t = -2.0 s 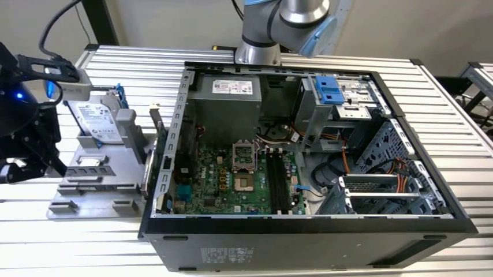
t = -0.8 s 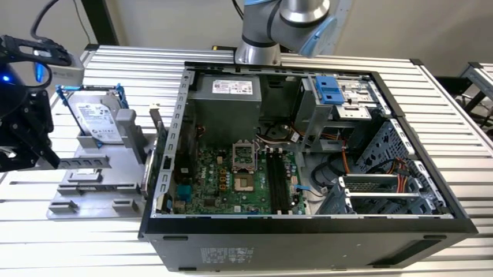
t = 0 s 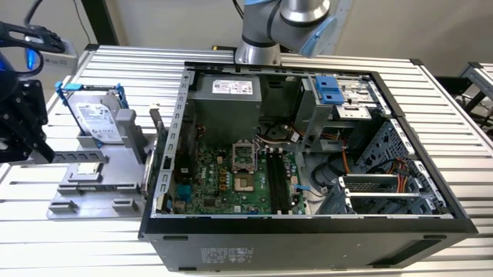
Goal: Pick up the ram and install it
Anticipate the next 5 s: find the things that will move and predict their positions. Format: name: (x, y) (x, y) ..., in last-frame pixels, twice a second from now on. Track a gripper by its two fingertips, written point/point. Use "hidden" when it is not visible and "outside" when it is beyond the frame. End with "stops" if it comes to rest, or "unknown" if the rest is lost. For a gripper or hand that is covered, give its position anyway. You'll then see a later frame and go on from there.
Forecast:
RAM stick: (60, 157) (56, 153) (52, 148) (47, 145) (42, 142) (40, 140) (38, 138) (35, 136) (35, 135) (39, 135) (47, 135)
gripper: (44, 158)/(44, 158) (41, 154)/(41, 154) (37, 149)/(37, 149) (32, 144)/(32, 144) (26, 141)/(26, 141) (24, 140)/(24, 140) (24, 140)/(24, 140) (20, 135)/(20, 135) (20, 135)/(20, 135) (25, 135)/(25, 135) (33, 135)/(33, 135)

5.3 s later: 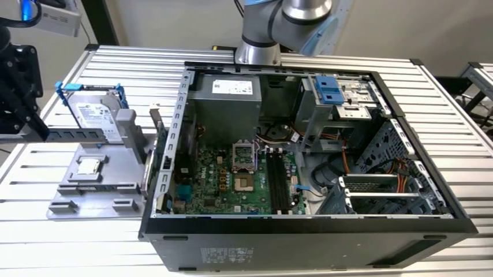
RAM stick: (52, 135) (62, 136) (71, 136) (81, 136) (94, 136) (105, 136) (112, 136) (122, 137) (131, 137) (139, 137) (147, 137)
gripper: (38, 135)/(38, 135) (46, 135)/(46, 135) (57, 135)/(57, 135) (69, 135)/(69, 135) (82, 135)/(82, 135) (94, 135)/(94, 135) (102, 136)/(102, 136) (111, 136)/(111, 136) (121, 136)/(121, 136) (129, 136)/(129, 136) (139, 136)/(139, 136)

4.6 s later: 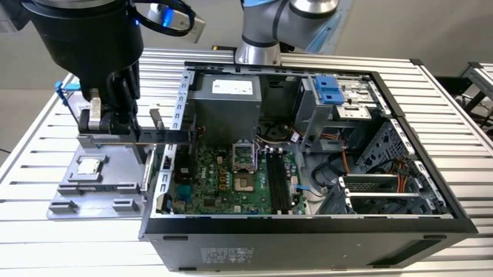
RAM stick: (140, 137) (148, 137) (157, 137) (166, 137) (178, 137) (189, 137) (200, 137) (214, 137) (232, 137) (249, 138) (265, 138)
gripper: (131, 136)/(131, 136) (140, 136)/(140, 136) (147, 136)/(147, 136) (156, 136)/(156, 136) (164, 136)/(164, 136) (175, 136)/(175, 136) (189, 136)/(189, 136) (205, 137)/(205, 137) (222, 137)/(222, 137) (238, 137)/(238, 137) (254, 137)/(254, 137)

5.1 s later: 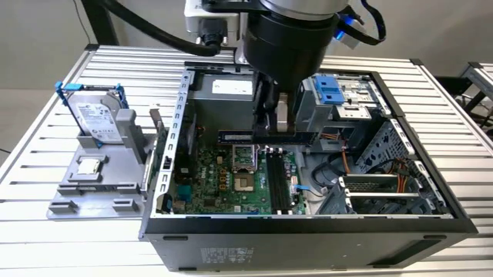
RAM stick: (268, 138) (284, 138) (296, 138) (302, 138) (307, 138) (313, 139) (320, 139) (327, 139) (329, 139) (330, 137) (326, 128)
gripper: (258, 137)/(258, 137) (274, 137)/(274, 137) (287, 138)/(287, 138) (292, 138)/(292, 138) (297, 138)/(297, 138) (302, 138)/(302, 138) (307, 138)/(307, 138) (315, 138)/(315, 138) (321, 138)/(321, 138) (321, 138)/(321, 138) (319, 133)/(319, 133)

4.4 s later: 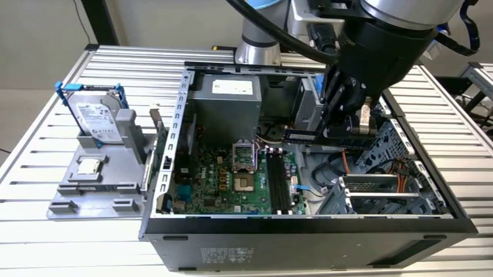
RAM stick: (330, 139) (327, 130) (324, 120) (321, 111) (317, 101) (314, 94) (313, 89) stops
gripper: (321, 138)/(321, 138) (320, 135)/(320, 135) (316, 124)/(316, 124) (313, 113)/(313, 113) (309, 103)/(309, 103) (306, 94)/(306, 94) (305, 89)/(305, 89) stops

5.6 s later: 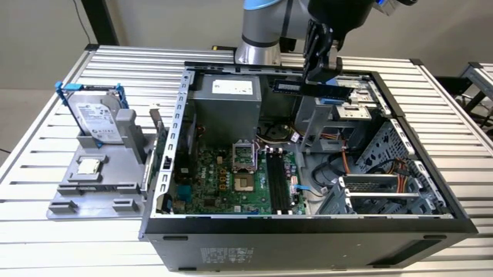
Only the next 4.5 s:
RAM stick: (313, 89) (314, 90) (314, 90) (315, 91) (316, 91) (317, 92) (317, 93) (318, 95) stops

